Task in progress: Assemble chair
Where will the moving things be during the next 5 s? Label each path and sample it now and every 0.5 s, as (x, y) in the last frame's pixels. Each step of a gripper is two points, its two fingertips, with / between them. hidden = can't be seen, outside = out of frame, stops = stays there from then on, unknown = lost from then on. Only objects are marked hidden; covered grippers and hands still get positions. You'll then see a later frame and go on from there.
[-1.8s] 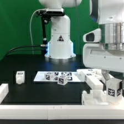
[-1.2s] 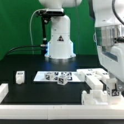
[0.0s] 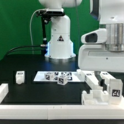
gripper: (104, 86)/outside (111, 86)/(121, 88) (111, 86)/(116, 89) (110, 85)/(118, 91) (106, 86)/outside (105, 88)/outside (112, 87)/(122, 89) (115, 87)/(118, 90) (111, 86)/(122, 91) (106, 86)/outside (108, 88)/outside

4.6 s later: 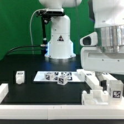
gripper: (105, 87)/outside (108, 88)/outside (111, 87)/(121, 89) (113, 87)/(117, 90) (114, 87)/(116, 92) (112, 75)/(117, 81) (111, 75)/(117, 81) (100, 74)/(108, 78) (98, 74)/(108, 78) (85, 74)/(99, 76) (63, 76)/(82, 76)

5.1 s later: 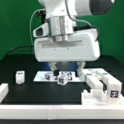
white chair leg: (20, 77) (20, 77) (20, 77) (20, 77) (20, 77) (20, 77) (20, 77) (24, 77) (32, 78) (33, 79) (31, 80)
gripper: (58, 76)/(77, 76) (55, 77)/(74, 77) (38, 74)/(55, 75) (36, 74)/(52, 75) (18, 70)/(33, 71) (10, 74)/(27, 73) (13, 77)/(29, 77) (17, 77)/(25, 77) (27, 78)/(33, 76) (28, 80)/(32, 77) (29, 82)/(30, 78)

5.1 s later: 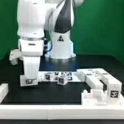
white chair leg: (31, 80) (26, 81) (27, 81) (27, 81) stops
gripper: (29, 82)/(29, 78) (29, 82)/(24, 79) (28, 81)/(21, 79) (30, 82)/(23, 80) (29, 79)/(14, 72) (26, 81)/(17, 71) (17, 81)/(21, 71) (17, 81)/(29, 73) (16, 82)/(35, 80) (18, 82)/(38, 82) (16, 77)/(33, 81)

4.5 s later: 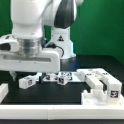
white chair leg: (28, 82) (28, 82) (28, 82) (28, 82) (28, 82) (28, 82) (32, 73) (32, 72) (51, 71) (61, 73) (83, 77)
gripper: (18, 82)/(38, 82) (16, 77)/(33, 81) (17, 75)/(32, 78) (16, 77)/(31, 80) (16, 80)/(30, 83) (20, 80)/(32, 83) (25, 78)/(32, 79) (27, 70)/(35, 71) (51, 65)/(61, 65) (56, 66)/(67, 66) (84, 70)/(95, 70)

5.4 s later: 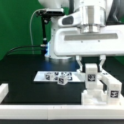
white chair leg: (91, 78) (91, 83) (90, 88) (90, 91) (90, 91) (90, 91) (90, 91) (89, 91) (90, 91) stops
gripper: (86, 73)/(97, 73) (86, 78)/(96, 78) (84, 82)/(95, 82) (84, 86)/(95, 86) (81, 86)/(98, 86) (78, 84)/(102, 84) (81, 84)/(100, 86) (86, 85)/(94, 87) (88, 84)/(92, 87) (86, 84)/(102, 87) (80, 85)/(105, 85)

